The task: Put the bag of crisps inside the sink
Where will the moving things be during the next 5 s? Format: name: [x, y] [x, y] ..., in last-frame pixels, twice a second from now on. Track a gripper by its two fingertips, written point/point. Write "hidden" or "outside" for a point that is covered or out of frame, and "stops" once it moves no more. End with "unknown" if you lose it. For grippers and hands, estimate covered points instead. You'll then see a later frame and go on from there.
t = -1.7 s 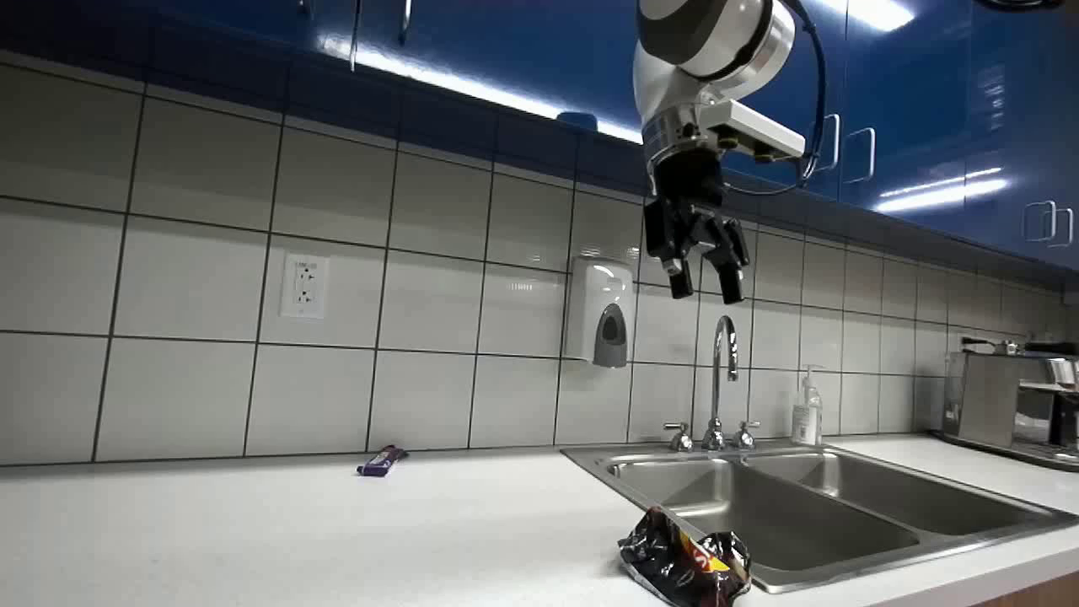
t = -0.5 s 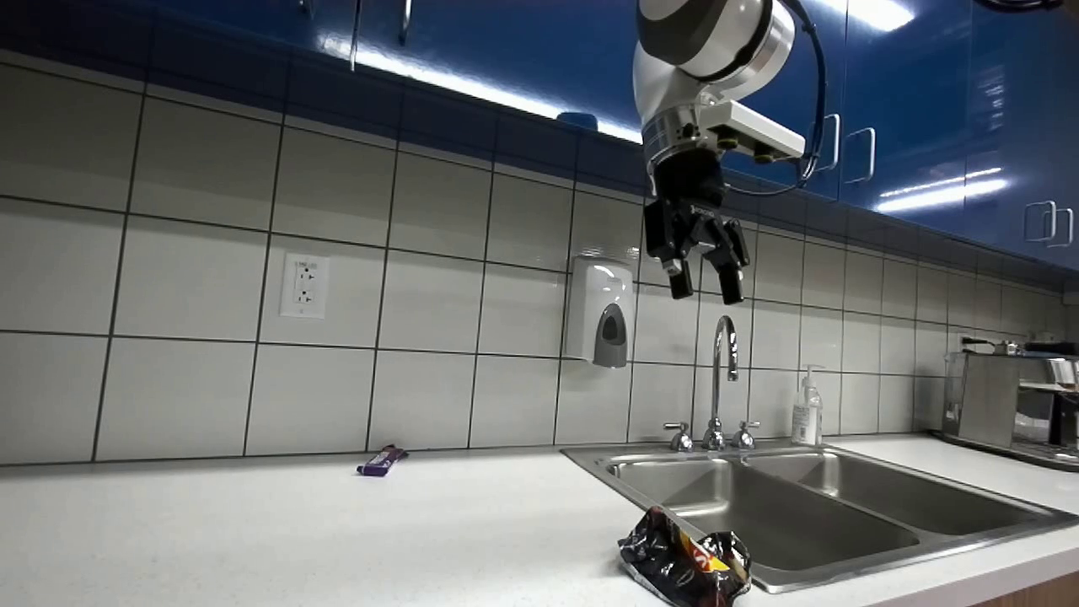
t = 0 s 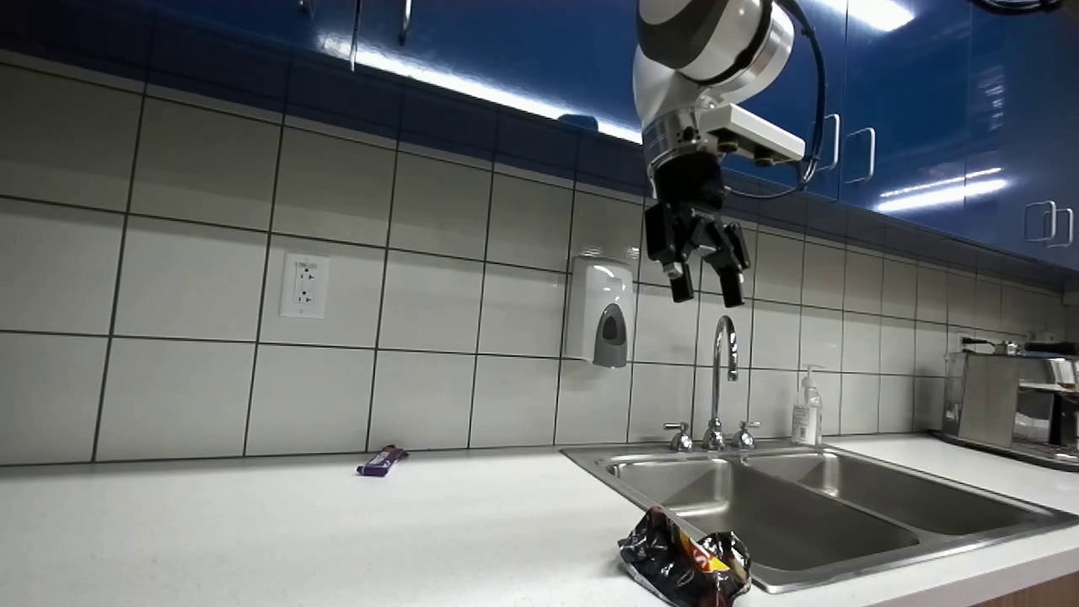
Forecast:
black crisp bag: [685, 560] [685, 560] [685, 560] [685, 560] [685, 560] [685, 560] [685, 560] [685, 560] [683, 560] [686, 554] [699, 533]
gripper: [731, 307]/[688, 301] [738, 351]/[694, 350] [729, 395]/[686, 400] [719, 433]/[676, 444] [707, 460]/[664, 474] [693, 496]/[652, 513] [685, 522]/[645, 542] [682, 524]/[642, 545] [677, 535]/[650, 550] [667, 546]/[664, 548] [668, 540]/[668, 540]

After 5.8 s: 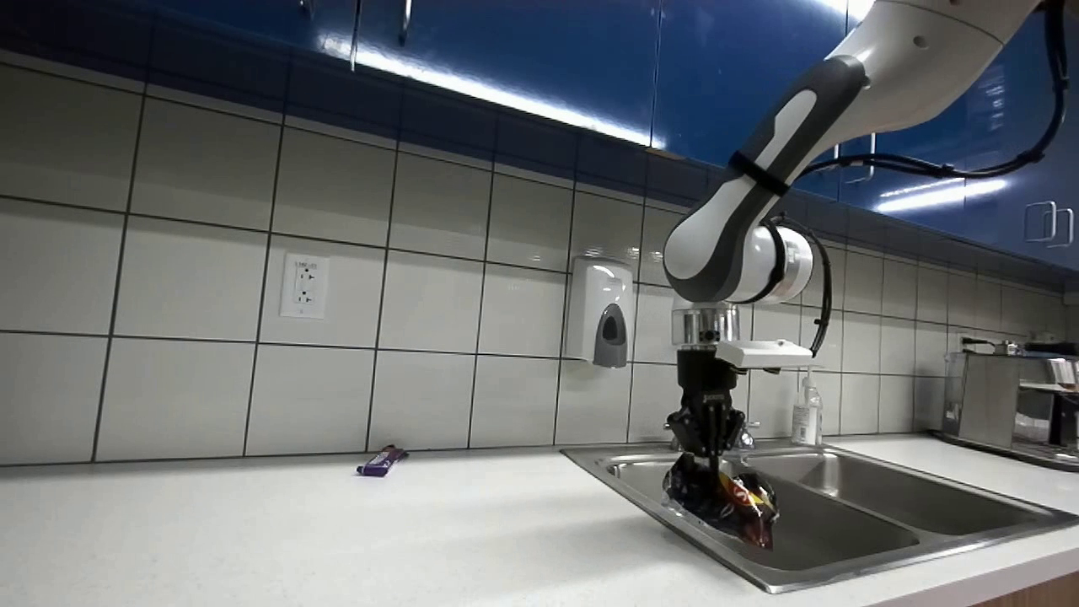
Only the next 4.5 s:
black crisp bag: [722, 499] [744, 511] [767, 523] [768, 542] [769, 561] [759, 576] stops
gripper: [709, 484]/[708, 484] [740, 481]/[740, 481] [756, 507]/[756, 507] [762, 530]/[761, 530] [759, 551]/[759, 551] [758, 560]/[753, 561] [752, 513]/[728, 521] [758, 463]/[724, 472] [770, 462]/[730, 471] [755, 465]/[709, 476]

